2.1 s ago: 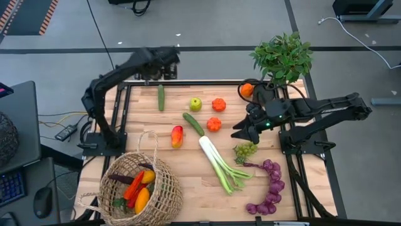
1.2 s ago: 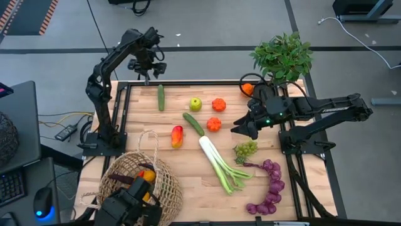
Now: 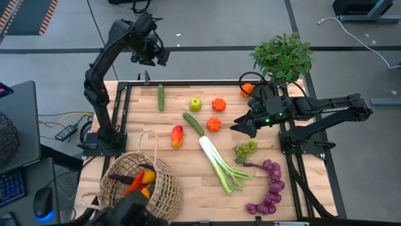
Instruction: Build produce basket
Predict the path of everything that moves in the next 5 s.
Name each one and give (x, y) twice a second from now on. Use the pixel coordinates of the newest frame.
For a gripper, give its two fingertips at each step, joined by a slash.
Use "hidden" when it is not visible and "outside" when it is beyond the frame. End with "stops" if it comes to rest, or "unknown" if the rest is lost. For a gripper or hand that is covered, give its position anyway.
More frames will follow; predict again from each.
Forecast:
green cucumber: (161, 98) (161, 98) (161, 98) (161, 98) (161, 98) (160, 98) (170, 98) (181, 99) (184, 111) (177, 139) (162, 173)
robot's left gripper: (157, 67)/(167, 67) (163, 94)/(173, 96) (154, 112)/(164, 115) (158, 103)/(168, 103) (156, 101)/(166, 102) (156, 103)/(161, 104) (161, 104)/(164, 104) (172, 101)/(175, 102) (179, 117)/(183, 118) (165, 145)/(168, 148) (146, 177)/(147, 182)
robot's right gripper: (231, 128)/(234, 122) (232, 132)/(234, 126) (233, 137)/(236, 130) (233, 136)/(236, 130) (233, 138)/(237, 133) (233, 137)/(237, 132) (233, 137)/(236, 131) (233, 137)/(236, 131) (237, 146)/(238, 137) (241, 156)/(241, 146) (237, 148)/(240, 141)

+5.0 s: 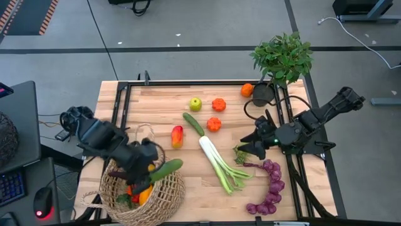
green cucumber: (163, 172) (145, 177) (139, 175) (145, 184) stops
white and green celery: (222, 166) (222, 166) (222, 166) (222, 166) (222, 166) (223, 166) (223, 166) (223, 166) (221, 165) (219, 165) (211, 163)
robot's left gripper: (147, 176)/(149, 180) (126, 178)/(128, 184) (115, 170)/(121, 181) (147, 164)/(155, 172) (171, 141)/(179, 146) (175, 141)/(181, 148) (174, 150)/(178, 157) (175, 149)/(179, 156) (180, 137)/(184, 143) (178, 132)/(180, 151) (179, 123)/(178, 140)
robot's right gripper: (238, 148)/(240, 141) (223, 154)/(226, 149) (212, 163)/(216, 158) (215, 159)/(219, 151) (214, 159)/(219, 150) (211, 163)/(217, 155) (209, 165)/(217, 155) (213, 161)/(217, 156) (205, 168)/(206, 165) (210, 166)/(210, 164) (199, 155)/(199, 155)

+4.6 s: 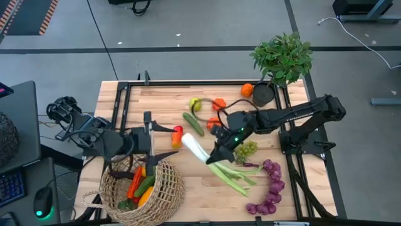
white and green celery: (218, 164) (209, 162) (201, 160) (200, 159) (201, 155) (189, 149) (167, 150) (155, 157) (150, 165) (145, 173) (143, 177)
robot's left gripper: (178, 130)/(180, 149) (181, 123)/(180, 139) (187, 135)/(181, 149) (195, 133)/(189, 145) (190, 137)/(189, 142) (176, 139)/(177, 146) (159, 156)/(159, 163) (133, 167)/(133, 173) (138, 160)/(140, 170) (135, 162)/(139, 176) (145, 173)/(146, 187)
robot's right gripper: (207, 163)/(207, 162) (198, 158)/(198, 158) (189, 151)/(189, 151) (188, 150)/(188, 151) (189, 146)/(189, 147) (200, 151)/(200, 152) (200, 144)/(198, 145) (196, 140)/(194, 140) (193, 142)/(192, 142) (193, 144)/(192, 145) (194, 146)/(193, 146)

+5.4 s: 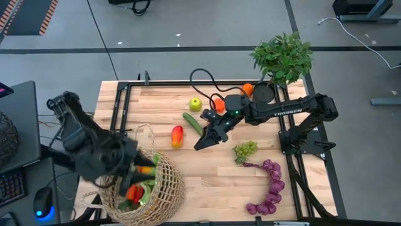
green cucumber: (194, 124) (194, 124) (194, 124) (194, 124) (194, 123) (193, 124) (190, 127) (177, 115) (169, 101) (169, 94) (170, 94)
small orange pumpkin: hidden hidden hidden (214, 124) (217, 126) (222, 129) stops
robot's left gripper: (156, 167)/(155, 178) (161, 136)/(161, 145) (158, 103)/(159, 114) (166, 92)/(171, 99) (165, 88)/(171, 95) (164, 88)/(170, 96) (161, 84)/(168, 91) (146, 74)/(152, 78) (144, 84)/(153, 87) (154, 84)/(165, 88) (172, 88)/(181, 91)
robot's right gripper: (196, 149)/(195, 148) (192, 140)/(193, 136) (186, 136)/(190, 128) (188, 131)/(195, 120) (193, 130)/(200, 121) (193, 132)/(201, 125) (195, 135)/(197, 132) (183, 123)/(184, 119) (172, 107)/(174, 104) stops

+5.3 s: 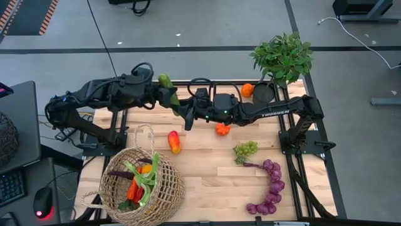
green cucumber: (170, 94) (157, 112) (145, 130) (135, 147) (136, 160) (138, 162) stops
small orange pumpkin: (222, 129) (222, 129) (222, 129) (222, 129) (222, 129) (222, 129) (222, 129) (223, 129) (226, 129) (209, 131) (183, 116)
robot's left gripper: (172, 87)/(177, 88) (166, 93)/(172, 97) (142, 128)/(146, 133) (138, 147)/(143, 153) (134, 153)/(145, 159) (140, 136)/(151, 142) (144, 124)/(153, 132) (140, 131)/(148, 141) (141, 130)/(149, 138) (145, 116)/(155, 122) (148, 95)/(158, 108)
robot's right gripper: (171, 105)/(173, 101) (170, 115)/(175, 106) (173, 133)/(179, 124) (173, 129)/(175, 122) (173, 110)/(176, 104) (197, 125)/(204, 117) (217, 134)/(227, 127) (217, 128)/(229, 121) (220, 133)/(232, 127) (202, 135)/(211, 129) (175, 115)/(179, 115)

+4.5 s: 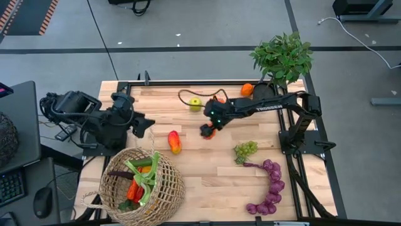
small orange pumpkin: (209, 131) (183, 116) (175, 114) (172, 114) (172, 110) (172, 111) (172, 110) (173, 109) (174, 108) (174, 107) (174, 105)
robot's left gripper: (145, 116)/(155, 122) (148, 95)/(158, 108) (149, 95)/(158, 111) (142, 88)/(151, 102) (159, 100)/(165, 118) (164, 99)/(171, 116) (166, 98)/(174, 113) (169, 98)/(177, 112) (168, 99)/(174, 110) (167, 99)/(172, 108) (158, 105)/(161, 121)
robot's right gripper: (202, 135)/(211, 129) (175, 115)/(179, 115) (170, 111)/(174, 114) (168, 113)/(171, 111) (169, 108)/(170, 106) (169, 112)/(170, 109) (169, 110)/(170, 108) (171, 112)/(169, 110) (172, 109)/(170, 107) (172, 106)/(170, 104) (173, 99)/(170, 100)

